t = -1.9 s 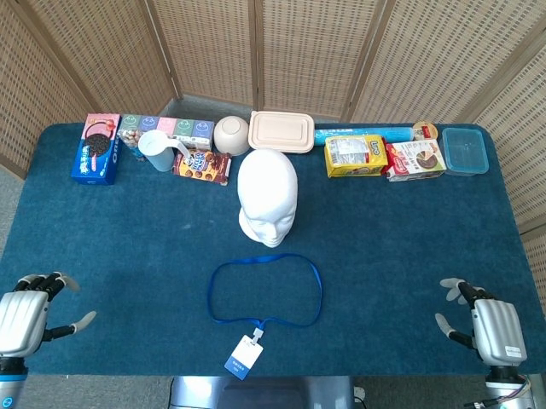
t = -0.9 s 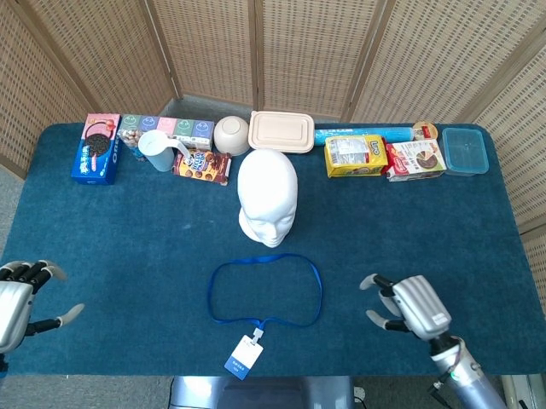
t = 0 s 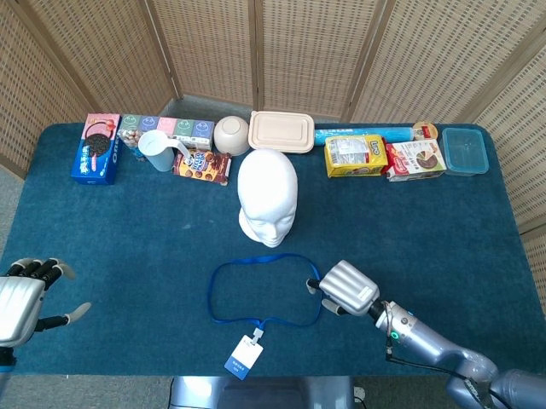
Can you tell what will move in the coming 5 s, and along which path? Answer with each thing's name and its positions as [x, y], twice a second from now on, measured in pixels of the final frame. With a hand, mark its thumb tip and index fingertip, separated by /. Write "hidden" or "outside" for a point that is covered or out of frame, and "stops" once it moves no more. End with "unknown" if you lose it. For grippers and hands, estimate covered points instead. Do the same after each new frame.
left hand: [90, 304]/[73, 278] [99, 301]/[84, 273] [105, 299]/[90, 272] [105, 299]/[90, 273] [105, 299]/[91, 273] [105, 300]/[92, 273] [103, 300]/[90, 274] [102, 300]/[88, 274] [102, 300]/[89, 274] [109, 301]/[97, 274] [124, 303]/[115, 274]
right hand: [322, 302]/[311, 292] [321, 292]/[310, 284] [321, 289]/[311, 282] [320, 288]/[311, 282] [319, 288]/[312, 283] [317, 287]/[311, 283] [313, 286]/[308, 283] [311, 286]/[306, 283] stops

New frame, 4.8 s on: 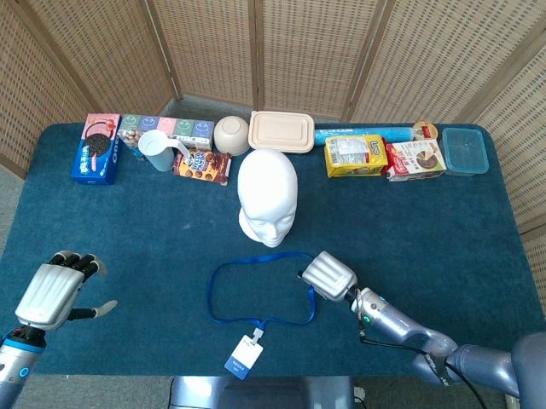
left hand: [116, 302]/[105, 274] [136, 303]/[130, 274] [142, 303]/[136, 275] [155, 297]/[173, 275] [200, 292]/[209, 287] [211, 293]/[219, 290] [220, 294]/[229, 291] stops
right hand: [309, 284]/[305, 280] [311, 284]/[306, 279] [311, 284]/[306, 279] [313, 282]/[308, 278] [315, 282]/[310, 277] [315, 282]/[310, 277] [317, 280]/[311, 275] stops

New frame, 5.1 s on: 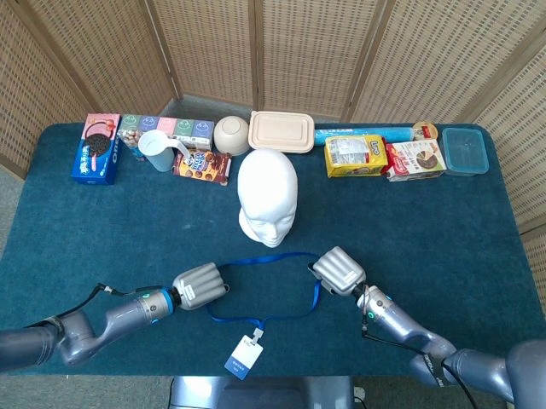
blue lanyard with ID badge: [260, 308] [261, 308] [261, 308] [260, 307] [258, 304] [260, 279] [263, 259] [267, 236] [269, 230] [268, 215] [269, 207]
left hand: [218, 292]/[226, 290] [220, 291]/[225, 289] [220, 290]/[224, 288] [219, 285]/[224, 284] [213, 272]/[218, 268] [206, 261]/[213, 255] [202, 244]/[208, 237] [206, 231]/[211, 224] [208, 219]/[213, 212] [207, 206]/[212, 198] [206, 193]/[210, 185]
right hand: [319, 279]/[314, 274] [320, 279]/[315, 274] [321, 279]/[316, 274] [319, 278]/[315, 272] [319, 271]/[316, 265] [322, 260]/[320, 254] [326, 244]/[325, 238] [332, 225]/[331, 219] [337, 207]/[336, 201] [339, 190]/[339, 184] [340, 175]/[339, 169]

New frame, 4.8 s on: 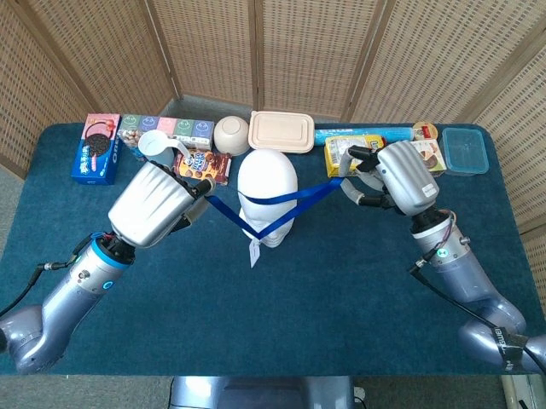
blue lanyard with ID badge: [270, 213] [266, 197] [262, 187] [271, 188] [283, 184] [278, 182] [271, 180] [266, 179] [262, 179] [264, 181] [268, 185]
left hand: [207, 199]/[212, 191] [204, 184]/[207, 176] [201, 175]/[205, 168] [211, 178]/[214, 170] [224, 178]/[228, 170] [220, 171]/[225, 164] [215, 163]/[219, 156] [212, 159]/[216, 152] [209, 158]/[213, 151] [206, 164]/[211, 158] [205, 172]/[209, 165]
right hand: [343, 181]/[342, 176] [335, 164]/[334, 158] [328, 153]/[327, 147] [337, 147]/[336, 141] [350, 136]/[349, 130] [340, 132]/[339, 126] [330, 129]/[329, 123] [323, 128]/[322, 122] [318, 128]/[317, 122] [324, 133]/[323, 127] [333, 137]/[332, 131]

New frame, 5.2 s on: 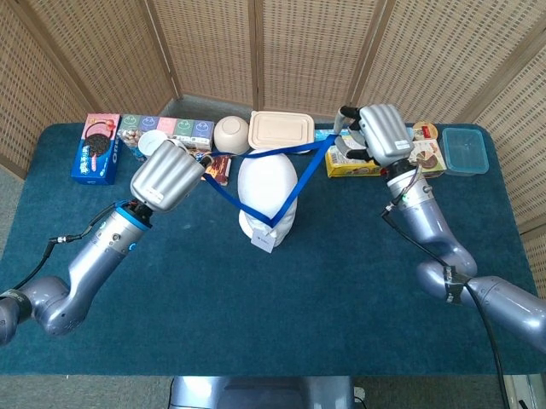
blue lanyard with ID badge: [269, 187] [271, 189] [268, 191] [264, 192] [243, 206] [242, 208] [244, 217] [247, 232] stops
left hand: [204, 176]/[208, 168] [196, 185]/[201, 177] [195, 185]/[200, 176] [191, 188]/[195, 177] [191, 197]/[193, 176] [200, 207]/[192, 173] [205, 212]/[193, 167] [195, 212]/[181, 160] [159, 224]/[143, 173] [115, 245]/[95, 198] [81, 276]/[57, 232]
right hand: [336, 139]/[336, 133] [346, 147]/[346, 141] [340, 148]/[340, 142] [337, 149]/[338, 142] [332, 152]/[341, 149] [328, 154]/[338, 149] [325, 158]/[336, 153] [326, 160]/[338, 155] [346, 166]/[359, 162] [374, 187]/[386, 179] [401, 220]/[412, 204]

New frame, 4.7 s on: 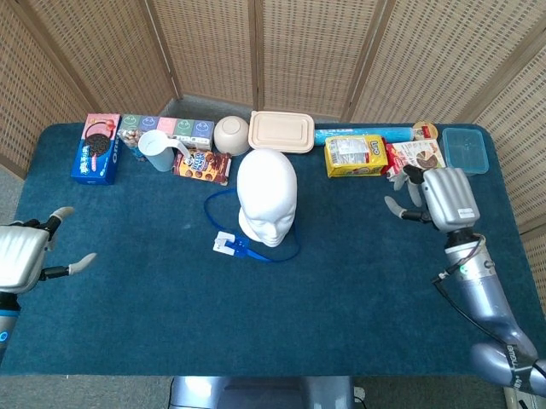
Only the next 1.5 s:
left hand: [96, 255]/[73, 210] [71, 289]/[47, 246] [61, 320]/[35, 274] [65, 341]/[40, 289]
right hand: [386, 198]/[396, 188] [411, 234]/[422, 215] [433, 275]/[446, 247] [439, 307]/[458, 270]

